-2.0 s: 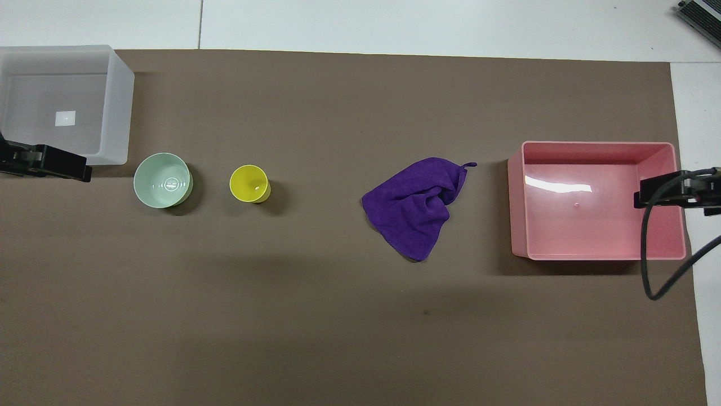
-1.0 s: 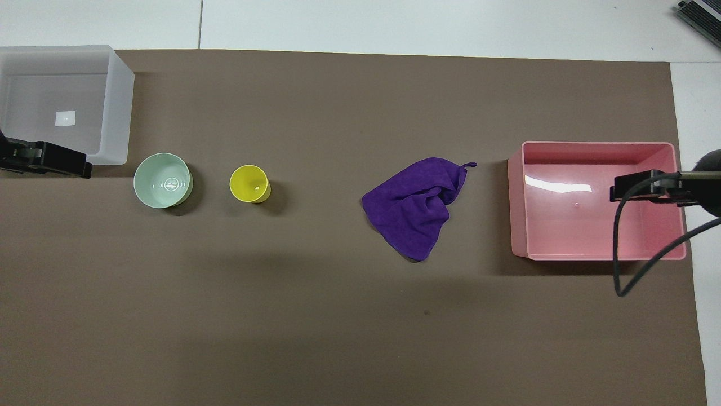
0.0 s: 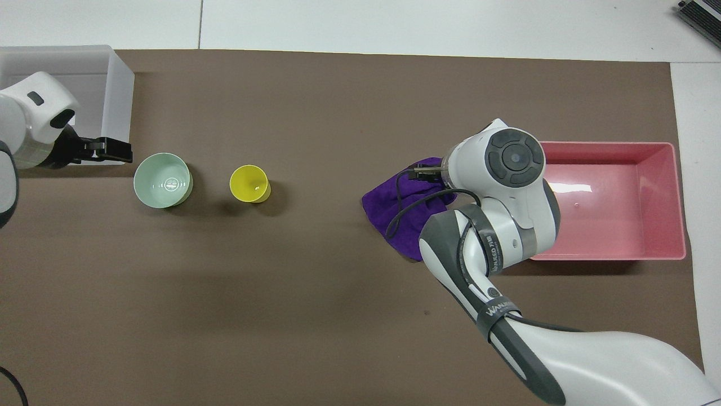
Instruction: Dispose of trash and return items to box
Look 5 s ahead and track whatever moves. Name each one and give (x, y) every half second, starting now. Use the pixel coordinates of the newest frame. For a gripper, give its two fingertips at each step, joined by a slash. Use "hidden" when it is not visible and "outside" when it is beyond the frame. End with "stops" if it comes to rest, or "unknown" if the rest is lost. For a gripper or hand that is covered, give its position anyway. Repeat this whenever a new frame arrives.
pale green bowl: (163, 180) (163, 180) (163, 180) (163, 173) (133, 145) (73, 102) (52, 92) (56, 97) (62, 103) stops
purple cloth: (413, 206) (413, 206) (415, 206) (426, 198) (466, 185) (527, 178) (592, 193) (583, 207) (572, 212) stops
robot's left gripper: (126, 155)/(78, 156) (146, 168)/(104, 170) (155, 176)/(128, 178) (142, 173)/(141, 173) (111, 147)/(110, 147) (42, 106)/(40, 106) (17, 96)/(16, 97) (23, 101)/(22, 101) (34, 105)/(27, 106) (38, 95)/(7, 97) (112, 107)/(63, 102)
robot's right gripper: (463, 177)/(422, 175) (449, 188)/(411, 187) (434, 190)/(420, 190) (432, 187)/(429, 187) (450, 177)/(447, 177) (532, 167)/(528, 166) (631, 176)/(627, 175) (604, 195)/(600, 195) (590, 201)/(583, 200) (619, 193)/(579, 189) (664, 195)/(606, 187)

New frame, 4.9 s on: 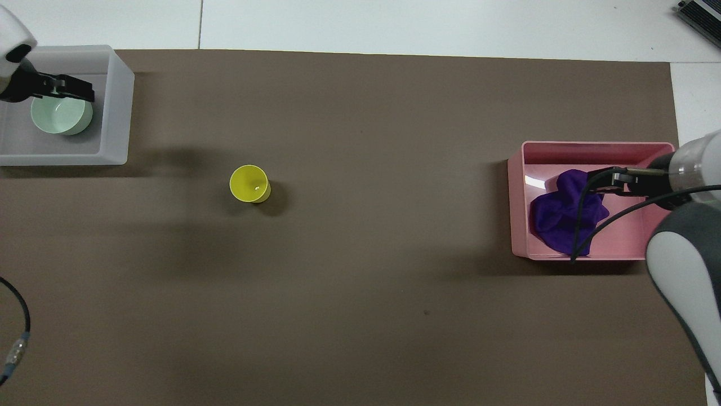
yellow cup: (250, 184) (250, 184) (250, 184) (248, 182) (225, 165) (148, 121) (44, 98) (13, 92) (31, 92) (51, 100) (55, 103)
robot's left gripper: (89, 95)/(40, 91) (217, 155)/(174, 149) (245, 179)/(204, 172) (235, 182)/(227, 180) (223, 169)/(222, 169) (126, 116)/(124, 116) (14, 98)/(12, 98) outside (4, 91)/(2, 91) (35, 99)/(33, 99) (36, 92)/(11, 91)
robot's right gripper: (648, 195)/(592, 187) outside/(653, 190) (716, 200)/(649, 193) stops

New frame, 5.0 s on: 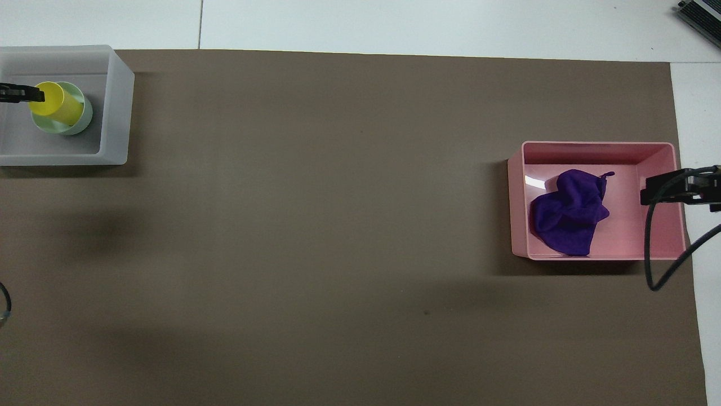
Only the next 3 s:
robot's left gripper: (36, 93)/(14, 93) (57, 94)/(4, 84) (100, 139)/(43, 126) (80, 165)/(20, 153) (75, 180)/(15, 169) stops

